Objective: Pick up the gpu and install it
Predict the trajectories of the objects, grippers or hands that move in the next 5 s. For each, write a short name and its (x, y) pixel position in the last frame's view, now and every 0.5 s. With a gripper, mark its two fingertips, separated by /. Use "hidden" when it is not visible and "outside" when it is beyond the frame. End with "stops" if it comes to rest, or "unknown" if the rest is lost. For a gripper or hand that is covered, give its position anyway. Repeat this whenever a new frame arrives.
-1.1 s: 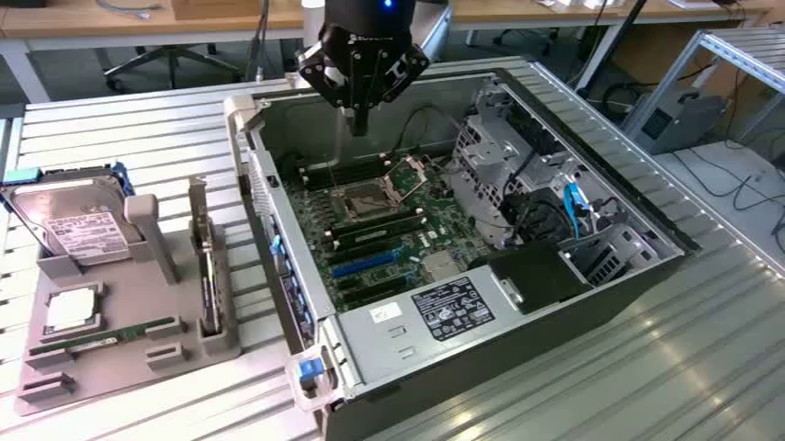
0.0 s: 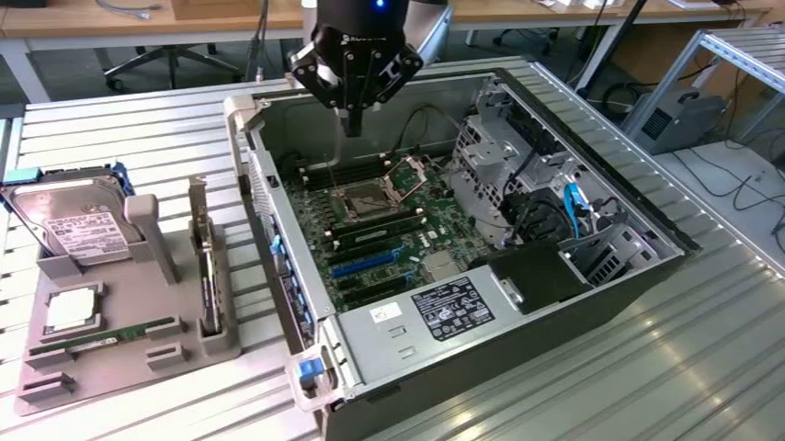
gripper: (421, 127)/(420, 127) (417, 127)/(417, 127) (415, 127)/(414, 127) (410, 127)/(410, 127) (407, 128)/(407, 128) (404, 128)/(403, 128) (401, 128)/(401, 128) (399, 128)/(399, 128) (397, 128)/(397, 129) stops

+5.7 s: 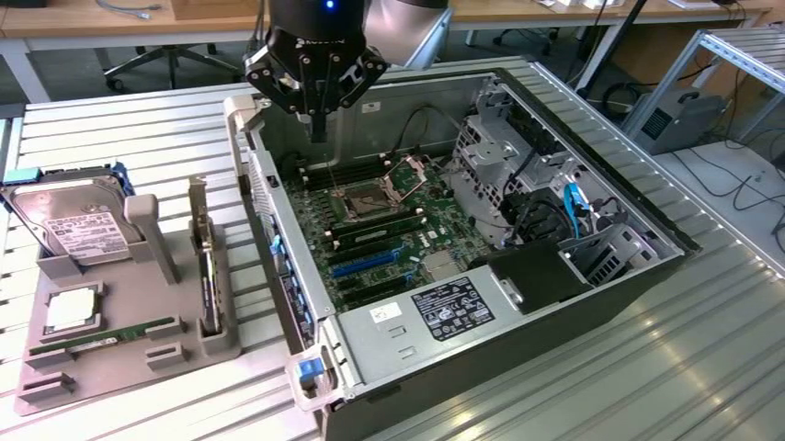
gripper: (389, 129)/(389, 129) (387, 129)/(386, 129) (384, 130)/(384, 130) (382, 130)/(382, 130) (381, 130)/(381, 130) (380, 130)/(379, 130) (378, 130)/(378, 130) (377, 130)/(376, 130) stops

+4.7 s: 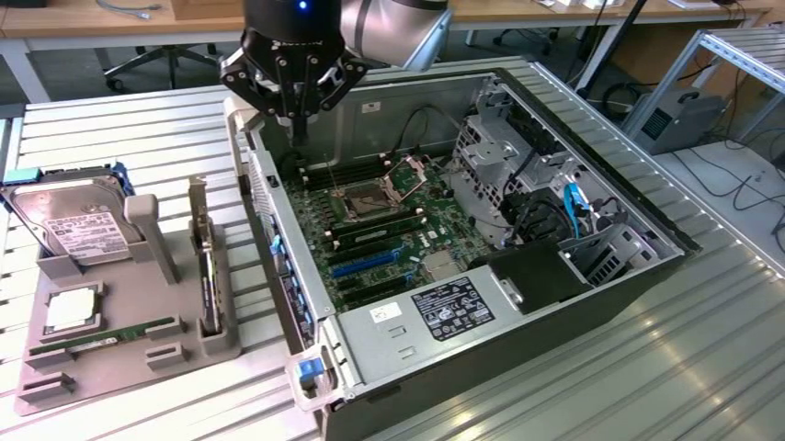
gripper: (373, 131)/(372, 131) (371, 131)/(371, 131) (370, 131)/(369, 131) (368, 131)/(367, 131) (366, 131)/(365, 131) (364, 131)/(364, 131) (363, 131)/(362, 131) (361, 132)/(361, 132) stops

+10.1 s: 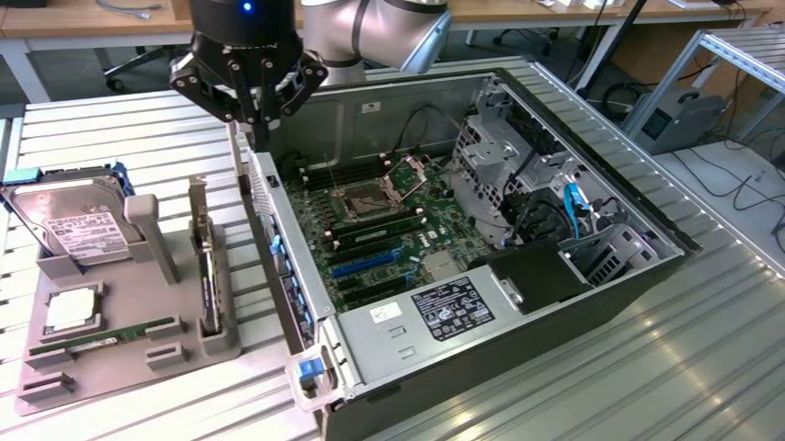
gripper: (340, 133)/(340, 133) (339, 133)/(338, 134) (338, 134)/(337, 134) (336, 134)/(336, 134) (334, 134)/(334, 134) (333, 134)/(332, 134) (331, 134)/(331, 134) (330, 134)/(330, 134) stops

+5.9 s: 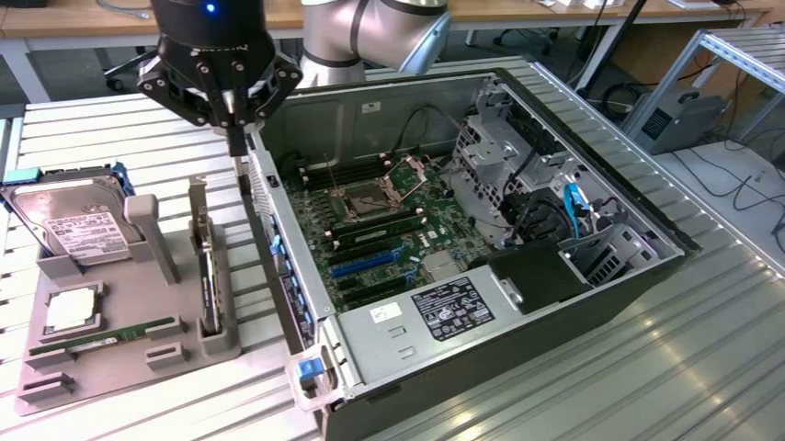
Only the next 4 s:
gripper: (320, 135)/(320, 135) (318, 135)/(318, 135) (316, 135)/(315, 135) (314, 136)/(313, 136) (312, 136)/(311, 136) (310, 136)/(310, 136) stops

